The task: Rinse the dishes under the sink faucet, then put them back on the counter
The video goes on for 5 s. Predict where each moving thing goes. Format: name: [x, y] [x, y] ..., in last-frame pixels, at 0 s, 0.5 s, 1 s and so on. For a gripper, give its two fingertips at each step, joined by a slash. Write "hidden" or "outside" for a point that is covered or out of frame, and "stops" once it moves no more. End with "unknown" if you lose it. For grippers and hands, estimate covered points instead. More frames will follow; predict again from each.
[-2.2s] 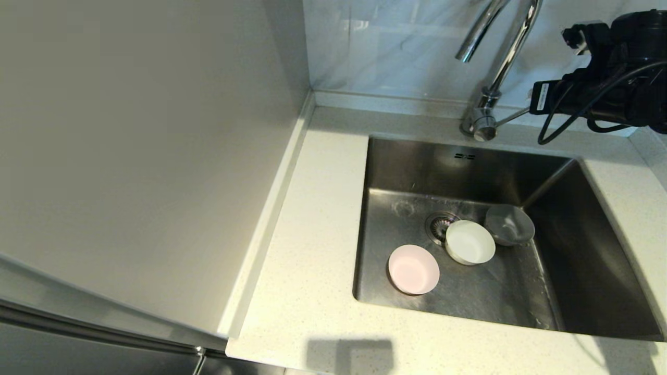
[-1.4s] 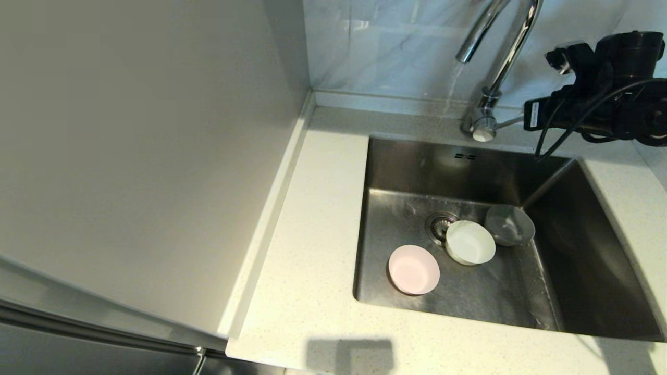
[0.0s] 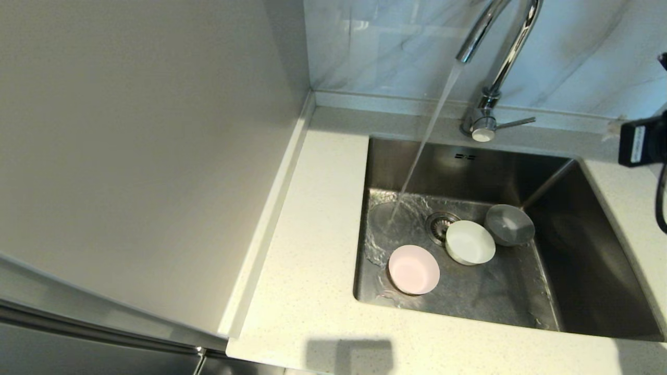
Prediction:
robot's right gripper: [615, 128]/[616, 128] outside outside outside outside stops

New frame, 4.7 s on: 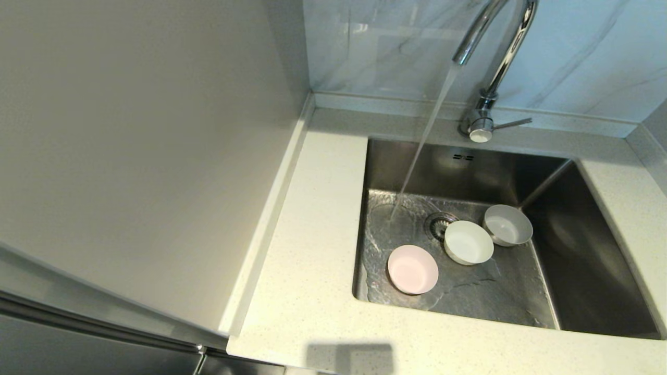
robot's right gripper: outside outside outside outside outside outside [568, 106]/[569, 106] [544, 112]/[545, 112] [536, 124]/[537, 124] [530, 113]/[531, 113] [518, 110]/[519, 110]

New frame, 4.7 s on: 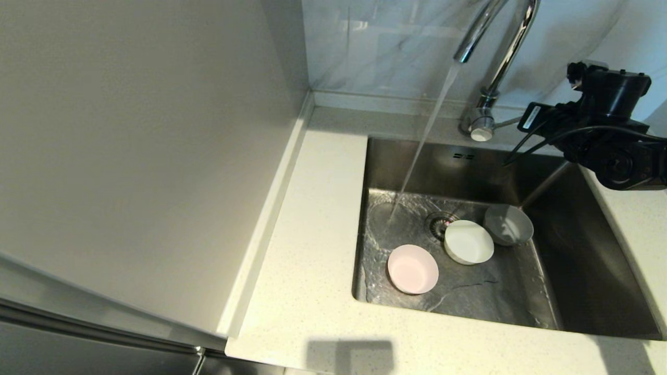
robot's right gripper: [526, 111]/[528, 111] [512, 108]/[513, 108] [508, 106]/[509, 106] [506, 102]/[508, 102] [504, 100]/[505, 100] [503, 102]/[504, 103] [502, 101]/[503, 102] [512, 106]/[513, 106] [560, 108]/[561, 109] [584, 148]/[585, 148] [630, 179]/[631, 179]

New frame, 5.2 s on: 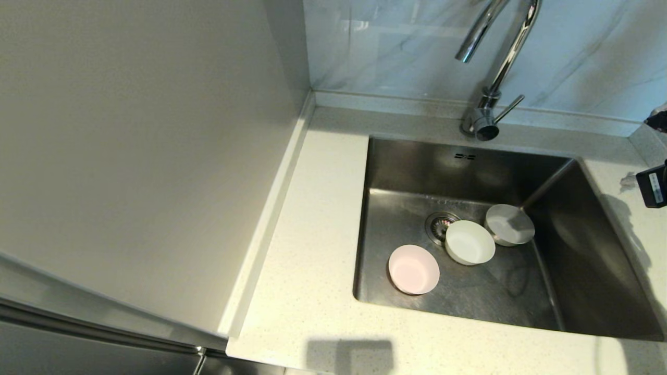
robot's right gripper: [625, 183]/[627, 183] [586, 202]/[615, 191] [550, 182]/[590, 165] [505, 236]/[542, 215] [459, 255]/[493, 231] [442, 239]/[479, 219] [431, 265]/[466, 244] [426, 244]/[460, 225] [438, 246]/[471, 226] [438, 257]/[469, 235] [436, 254]/[466, 233]

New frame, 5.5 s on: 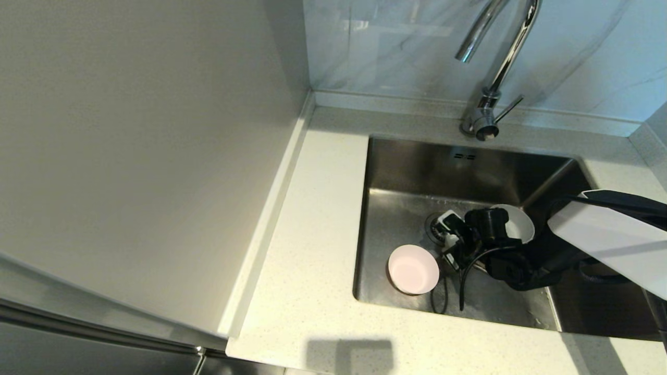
white bowl: [470, 243] [480, 231] [495, 212] [511, 208] [509, 238] [506, 267] [564, 253] [646, 195] [657, 175] [644, 189] [646, 191]
robot's right gripper: [445, 249]/[462, 238] [455, 239]/[455, 238] [473, 221]/[474, 221] [480, 187]/[481, 187] [477, 203]/[478, 205] [469, 217]/[470, 219] [539, 238]/[540, 239] [620, 188]/[622, 188] [633, 190]/[634, 189] [626, 194]/[647, 186] [615, 174]/[656, 161]

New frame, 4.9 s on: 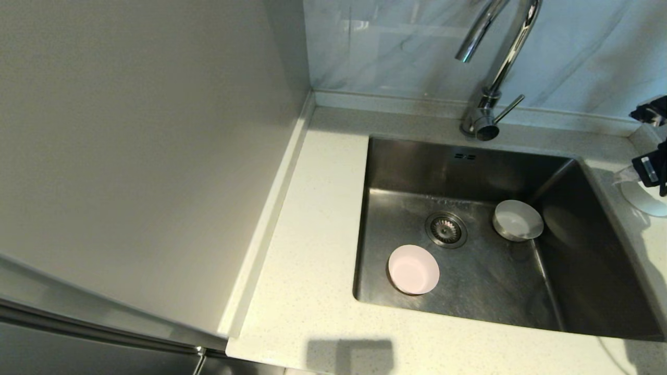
grey bowl: [518, 221] [518, 221] [518, 221] [518, 221] [518, 221] [518, 221] [519, 216] [523, 213] [523, 215] [522, 218] [485, 192]
robot's right gripper: [617, 177]/[657, 164] [543, 179]/[578, 160] [488, 204]/[521, 183] [487, 222]/[521, 203] [492, 227]/[525, 210] [489, 233]/[521, 216] [496, 226]/[520, 213] [516, 222]/[517, 222] [532, 224]/[533, 223] [516, 237]/[517, 236] [467, 179]/[468, 179]

